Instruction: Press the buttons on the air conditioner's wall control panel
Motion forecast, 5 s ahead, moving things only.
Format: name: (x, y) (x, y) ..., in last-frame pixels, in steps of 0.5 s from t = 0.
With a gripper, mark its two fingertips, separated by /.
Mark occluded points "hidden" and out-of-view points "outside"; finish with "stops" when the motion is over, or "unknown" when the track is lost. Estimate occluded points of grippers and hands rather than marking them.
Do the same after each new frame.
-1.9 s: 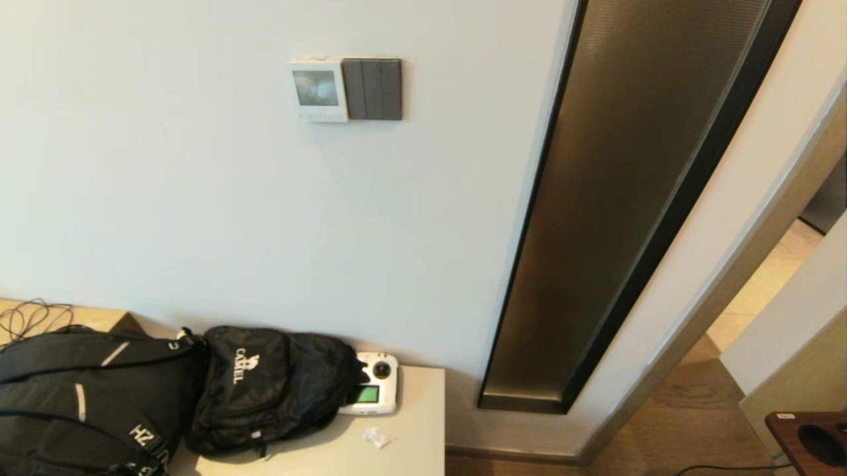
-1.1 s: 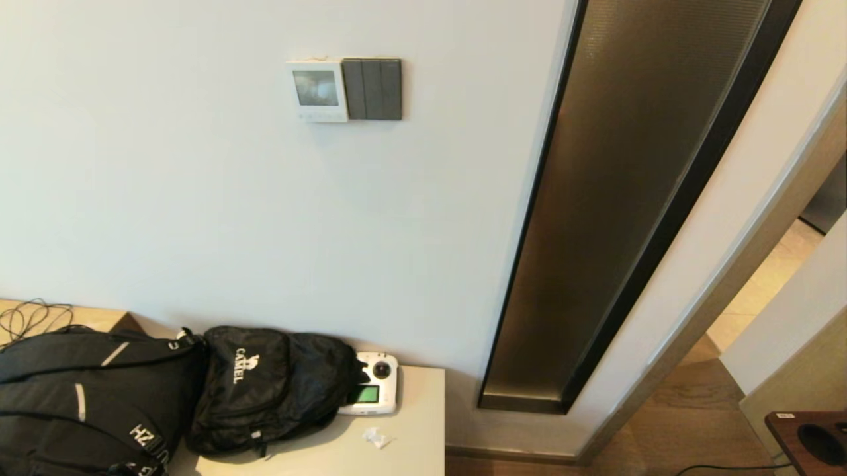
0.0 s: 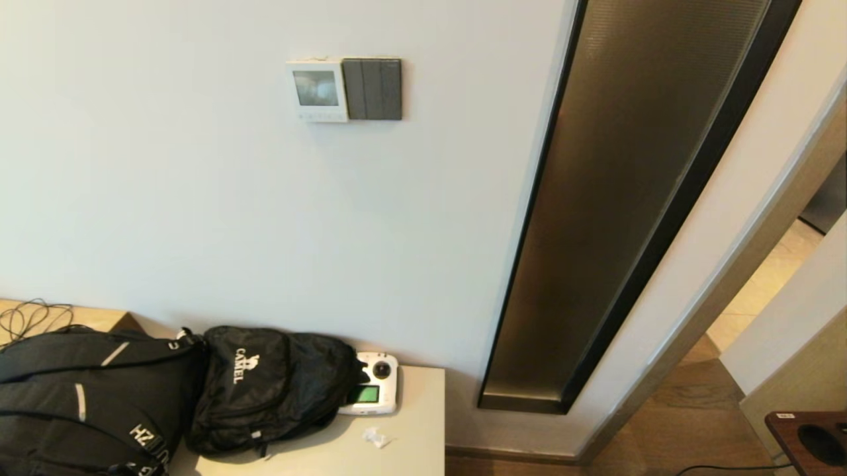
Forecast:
robot's left gripper: outside outside (184, 80)/(185, 80) (300, 84)/(301, 84) (344, 107)/(346, 107) (350, 115)/(351, 115) (345, 108)/(346, 108) (334, 110)/(335, 110) (343, 115)/(344, 115) (343, 114)/(344, 113) (332, 113)/(333, 113)

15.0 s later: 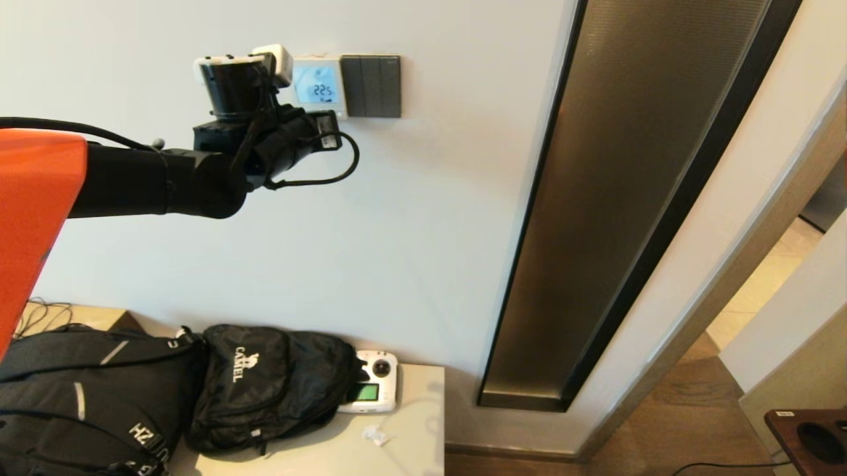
robot's left gripper: (329, 116)/(330, 115) (331, 117)/(332, 117) (298, 104)/(300, 104) (180, 142)/(181, 142) (50, 294)/(52, 294) (24, 462)/(27, 462) outside outside outside outside outside

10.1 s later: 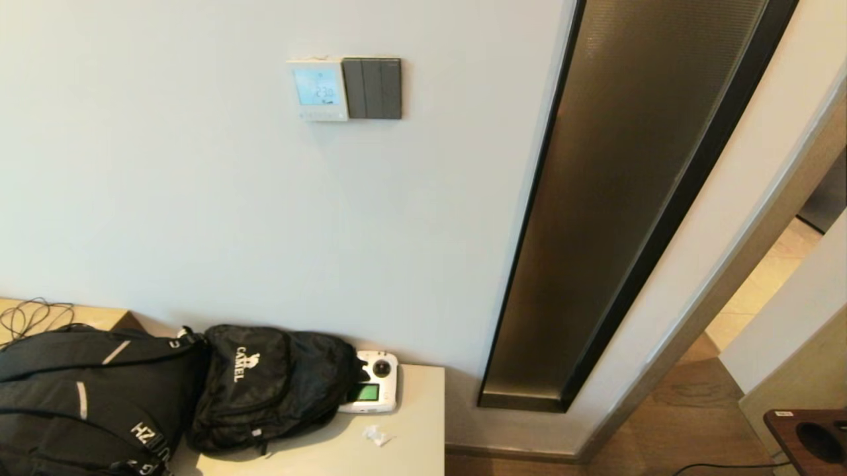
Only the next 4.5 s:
robot's left gripper: outside (43, 196)/(45, 196) (144, 167)/(146, 167) (247, 115)/(248, 115) (315, 118)/(316, 118) (345, 126)/(346, 126) (349, 116)/(350, 116) (352, 111)/(353, 111) (339, 114)/(340, 114) (336, 115)/(337, 115)

